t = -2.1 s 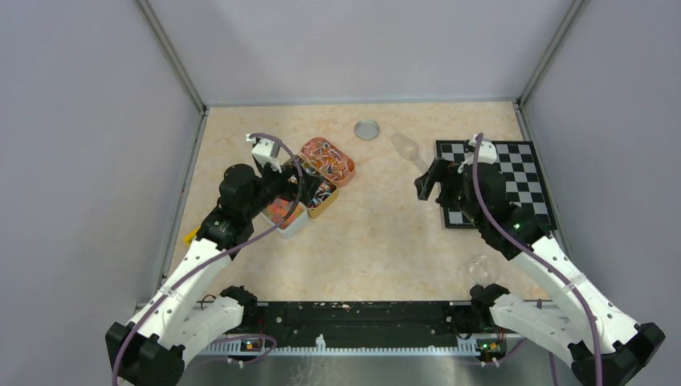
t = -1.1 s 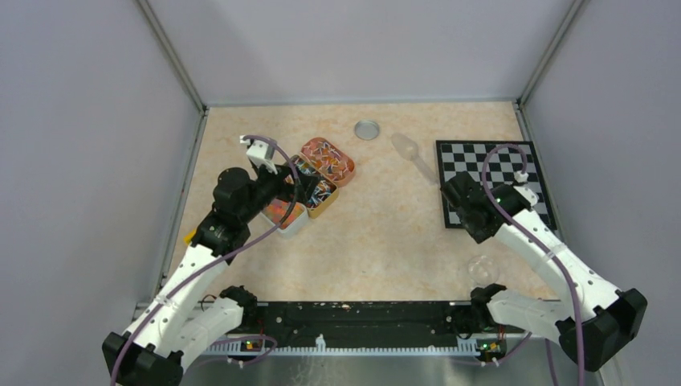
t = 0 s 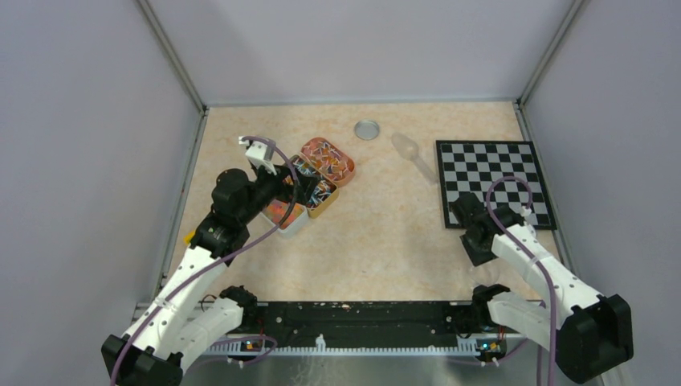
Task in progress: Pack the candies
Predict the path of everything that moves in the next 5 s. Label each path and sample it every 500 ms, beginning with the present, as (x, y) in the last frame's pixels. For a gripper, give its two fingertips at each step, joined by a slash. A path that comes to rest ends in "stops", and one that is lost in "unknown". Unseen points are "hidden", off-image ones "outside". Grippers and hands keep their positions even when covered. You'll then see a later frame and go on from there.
clear plastic jar: (482, 269) (482, 271) (478, 251) (438, 202) (414, 197) stops
robot's left gripper: (294, 168)/(319, 176) (295, 169)/(320, 177) (294, 170)/(320, 177) (281, 173)/(309, 177) (278, 172)/(306, 177) (278, 172)/(307, 177) stops
robot's right gripper: (472, 248)/(477, 258) (476, 253)/(477, 253) (476, 229)/(476, 230) (422, 186)/(422, 186) (400, 200)/(401, 200) (391, 197)/(407, 186) (407, 159)/(427, 154) (411, 168)/(425, 164) (416, 168)/(430, 163) (418, 170)/(425, 168) (420, 167)/(425, 166)

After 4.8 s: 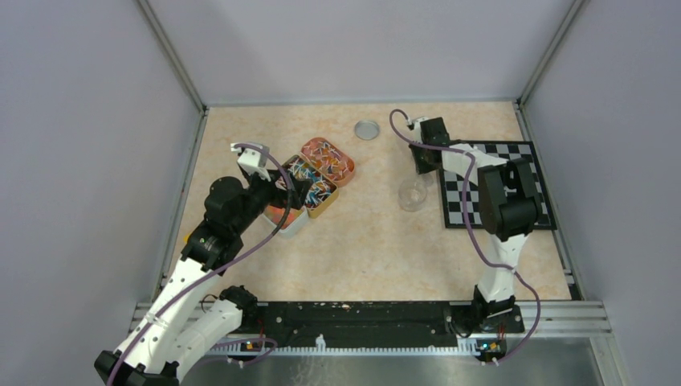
translucent plastic scoop: (415, 154) (413, 132) (381, 157) (362, 171) (348, 182) (334, 192) (328, 199) (324, 203) (321, 206) (323, 202) (336, 183)
robot's left gripper: (283, 172)/(311, 179) (285, 173)/(313, 180) (300, 176)/(323, 180) (326, 172)/(335, 166) (330, 171)/(333, 167) (327, 171)/(327, 171) (308, 174)/(308, 174) (307, 186)/(307, 186) (310, 190)/(310, 190) (302, 197)/(310, 174) (285, 184)/(300, 175)
robot's right gripper: (419, 169)/(424, 168) (415, 150)/(420, 149) (386, 174)/(388, 175) (352, 198)/(352, 199) (346, 205)/(347, 205) (345, 207)/(348, 207) (343, 218)/(351, 191) (335, 229)/(335, 204) (333, 216)/(334, 207) (335, 212)/(337, 204) (357, 191)/(361, 185)

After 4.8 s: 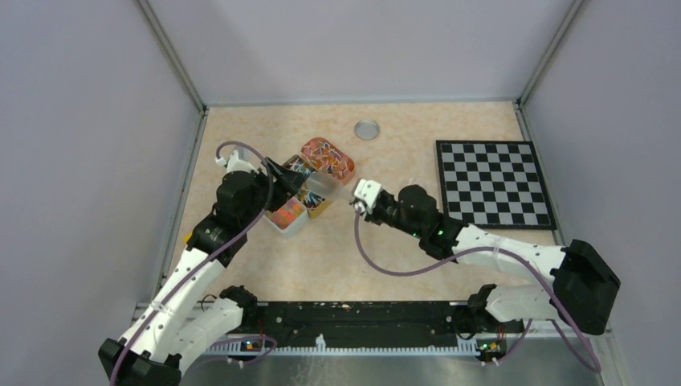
translucent plastic scoop: (331, 189) (347, 172) (343, 187) (343, 185) (340, 176) (328, 185) (325, 186) (324, 184) (321, 185) (318, 187) (315, 191)
robot's left gripper: (290, 187)/(305, 174) (279, 177)/(301, 175) (295, 177)/(317, 182) (278, 173)/(305, 169) (238, 143)/(260, 131) (260, 151)/(270, 145) (269, 157)/(274, 152) (274, 160)/(277, 157) (277, 161)/(279, 160) stops
robot's right gripper: (350, 201)/(353, 194) (363, 181)/(369, 177) (360, 191)/(365, 187) (358, 188)/(363, 185) (348, 179)/(353, 175) (330, 189)/(335, 183) (332, 187)/(337, 182) (329, 187)/(334, 182) (323, 186)/(327, 181) (323, 192)/(327, 187) (329, 200)/(334, 195)

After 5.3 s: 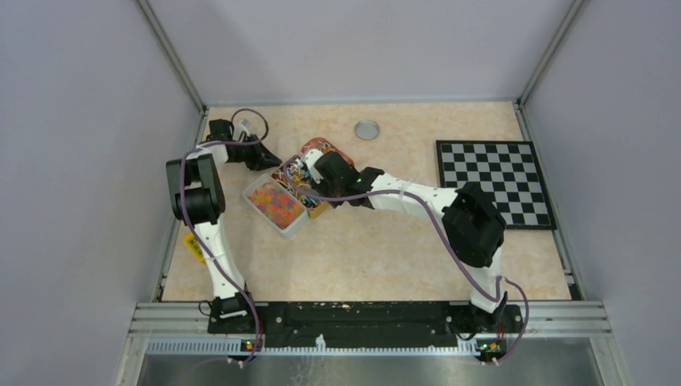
translucent plastic scoop: (313, 191) (311, 189) (310, 187) (310, 185) (312, 184) (316, 186) (330, 176) (358, 171) (399, 183) (411, 196) (412, 199)
robot's left gripper: (280, 163)/(281, 161) (280, 163)/(281, 161) (281, 164)/(282, 163) (281, 165)/(282, 163) (280, 164)/(283, 160) (277, 158)/(281, 153) (265, 145)/(279, 132) (301, 149)/(319, 145) (298, 169)/(318, 170) (300, 172)/(321, 175) (301, 173)/(322, 176)
robot's right gripper: (327, 198)/(331, 192) (323, 196)/(328, 191) (326, 200)/(330, 195) (328, 202)/(332, 198) (330, 200)/(334, 195) (335, 204)/(339, 199) (343, 199)/(348, 194) (375, 192)/(381, 187) (415, 209)/(423, 207) (424, 219)/(432, 217) (426, 221)/(434, 219)

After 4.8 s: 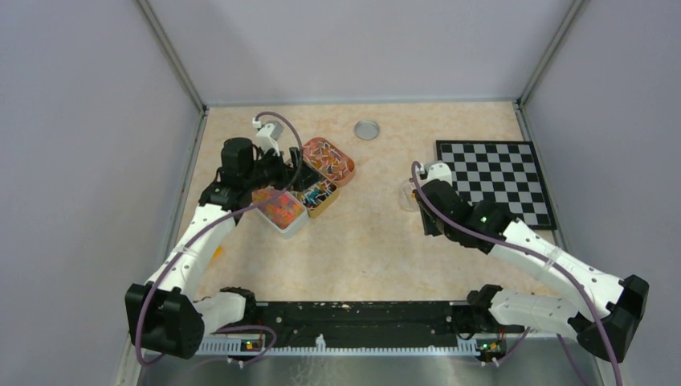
translucent plastic scoop: (412, 198) (413, 199) (412, 199) (403, 190) (379, 173) (350, 165) (324, 166) (323, 182) (321, 186) stops
robot's left gripper: (300, 173)/(321, 175) (302, 173)/(322, 176) (301, 173)/(322, 176) (297, 173)/(319, 176) (272, 167)/(298, 162) (246, 155)/(266, 141) (263, 146)/(268, 143) (269, 154)/(272, 151) (272, 157)/(274, 155) (274, 162)/(276, 160) (275, 162)/(276, 160)
robot's right gripper: (426, 219)/(434, 217) (427, 222)/(434, 220) (429, 222)/(436, 220) (426, 215)/(433, 213) (395, 193)/(401, 188) (372, 184)/(378, 179) (339, 183)/(345, 178) (335, 194)/(341, 190) (330, 196)/(335, 191) (330, 197)/(335, 192) (325, 195)/(329, 190)

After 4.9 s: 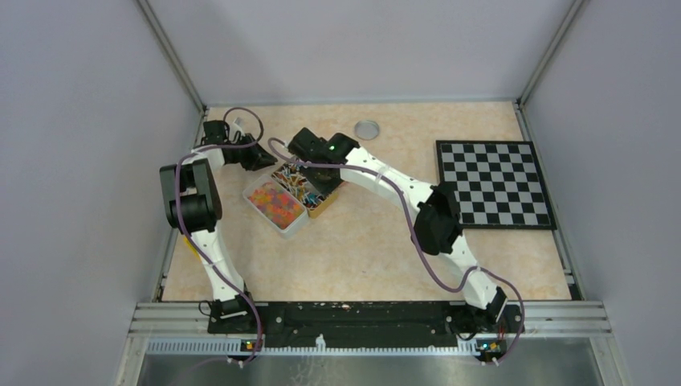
translucent plastic scoop: (318, 186) (315, 189) (311, 188) (308, 185) (308, 182) (313, 176) (327, 163) (357, 164) (392, 173) (412, 194) (413, 198)
robot's left gripper: (274, 162)/(276, 160) (275, 162)/(277, 160) (275, 162)/(277, 159) (275, 162)/(278, 159) (275, 162)/(279, 158) (272, 160)/(278, 152) (261, 146)/(275, 133) (274, 143)/(290, 132) (289, 142)/(308, 136) stops
robot's right gripper: (326, 194)/(331, 190) (326, 202)/(331, 197) (328, 204)/(333, 200) (326, 203)/(331, 199) (329, 206)/(334, 202) (329, 198)/(334, 193) (348, 192)/(353, 188) (369, 187)/(375, 183) (408, 208)/(415, 205) (429, 222)/(436, 221) (427, 230)/(435, 228)

